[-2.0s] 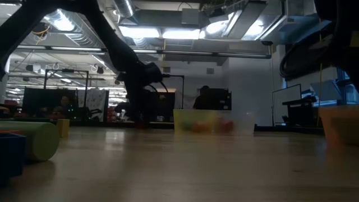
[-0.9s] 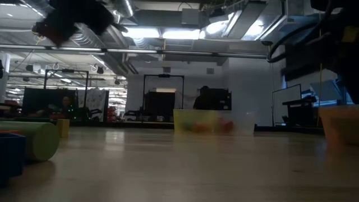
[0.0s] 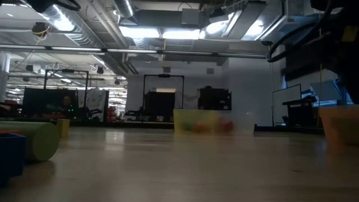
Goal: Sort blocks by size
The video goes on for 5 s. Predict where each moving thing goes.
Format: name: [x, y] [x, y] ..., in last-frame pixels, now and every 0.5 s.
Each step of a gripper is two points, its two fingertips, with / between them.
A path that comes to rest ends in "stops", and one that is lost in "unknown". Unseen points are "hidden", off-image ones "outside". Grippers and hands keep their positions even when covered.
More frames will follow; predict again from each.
yellow arch block: [61, 128] [61, 128] [61, 128] [61, 128] [61, 128] [61, 128] [61, 128] [56, 130] [117, 98] [178, 67] [221, 73]
robot's left gripper: outside outside outside outside [34, 89]/[50, 86] [38, 91]/[55, 91] [27, 120]/[46, 120] [21, 131]/[33, 130] [88, 118]/[90, 117] [169, 74]/[170, 73] [212, 76]/[214, 75]
robot's right gripper: outside outside outside outside outside outside/[348, 103] outside/[356, 102] outside [352, 77]/[334, 75] [300, 59]/[291, 60] [334, 51]/[315, 61]

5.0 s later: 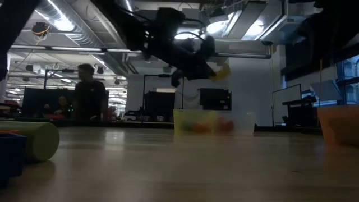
yellow arch block: [221, 73] [226, 93] [238, 121] [244, 124] stops
dark green cylinder block: hidden hidden hidden hidden hidden hidden [263, 103] [221, 103] [183, 108] [194, 126] [194, 126]
robot's left gripper: [212, 76]/[214, 75] [219, 93]/[221, 92] [215, 95]/[221, 94] [230, 91]/[237, 89] [241, 86]/[248, 86] [230, 50]/[236, 47] [165, 32]/[166, 26] [91, 44]/[90, 39] [64, 50]/[60, 43] [41, 62]/[27, 56] [41, 92]/[15, 92]
robot's right gripper: [334, 51]/[315, 61] [357, 56]/[339, 71] outside outside outside outside [288, 118]/[277, 116] [189, 89]/[188, 85] [181, 86]/[183, 83] [189, 90]/[191, 88] [206, 59]/[205, 59]

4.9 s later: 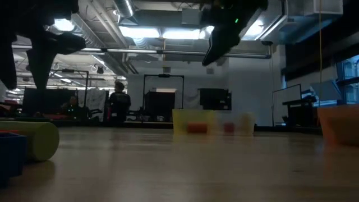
light green arch block: hidden hidden hidden hidden hidden hidden hidden [55, 102] [109, 87] [185, 69] [218, 79]
dark green bin: [25, 131] [25, 131] [25, 131] [25, 131] [25, 131] [25, 131] [26, 131] [36, 133] [43, 134] stops
robot's left gripper: [40, 89]/[15, 88] [51, 94]/[25, 94] [45, 100]/[17, 101] [35, 114]/[5, 115] [29, 122]/outside [36, 133]/[4, 137] [40, 132]/[14, 134] [53, 114]/[29, 116] [115, 90]/[102, 93] [194, 58]/[195, 59] [219, 73]/[224, 73]
robot's right gripper: [204, 67]/[203, 67] [210, 32]/[207, 34] [213, 21]/[208, 24] [217, 12]/[210, 17] outside/[217, 6] outside outside/[254, 7] outside/[258, 10] [266, 2]/[260, 14] [276, 28]/[270, 37] [282, 43]/[276, 51]

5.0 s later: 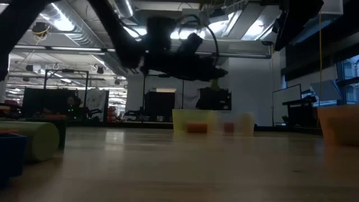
light green arch block: [218, 79] [224, 90] [235, 121] stops
robot's left gripper: [219, 73]/[224, 73] [227, 84]/[232, 85] [220, 87]/[228, 86] [165, 40]/[168, 32] [38, 34]/[29, 24] outside outside outside outside outside outside

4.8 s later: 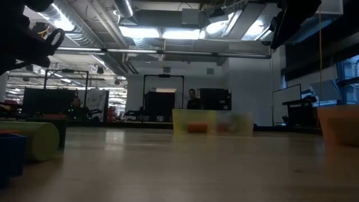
large light green cylinder: [24, 141] [24, 141] [24, 141] [24, 141] [24, 141] [24, 141] [24, 141] [27, 141] [29, 141] [33, 140] [37, 139]
robot's left gripper: outside outside outside outside outside outside outside outside outside [10, 52]/[6, 46] [217, 23]/[218, 22]
robot's right gripper: [278, 41]/[273, 49] [278, 41]/[273, 49] [278, 41]/[273, 49] [279, 42]/[274, 50] [312, 43]/[302, 51] [345, 8]/[321, 26] outside/[332, 44] outside/[332, 46] outside/[332, 46] outside/[332, 46] outside/[344, 46]

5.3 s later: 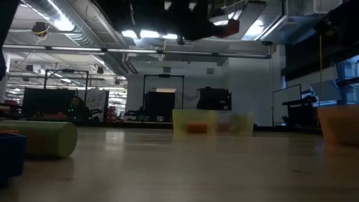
long red block: [227, 29] [233, 71] [230, 100] [225, 122] stops
orange plastic bin: [345, 125] [345, 125] [345, 125] [345, 125] [345, 125] [345, 125] [341, 125] [338, 125] stops
robot's left gripper: [220, 31]/[221, 30] [226, 70]/[227, 69] [222, 87]/[225, 87] [219, 89]/[226, 87] [222, 89]/[229, 86] [222, 89]/[228, 87] [222, 88]/[229, 85] [223, 88]/[229, 85] [227, 60]/[233, 57] [205, 29]/[208, 26] [153, 29]/[153, 26]
robot's right gripper: outside/[345, 45] outside outside outside outside outside outside outside outside [350, 83]/[340, 83] [245, 91]/[242, 89]

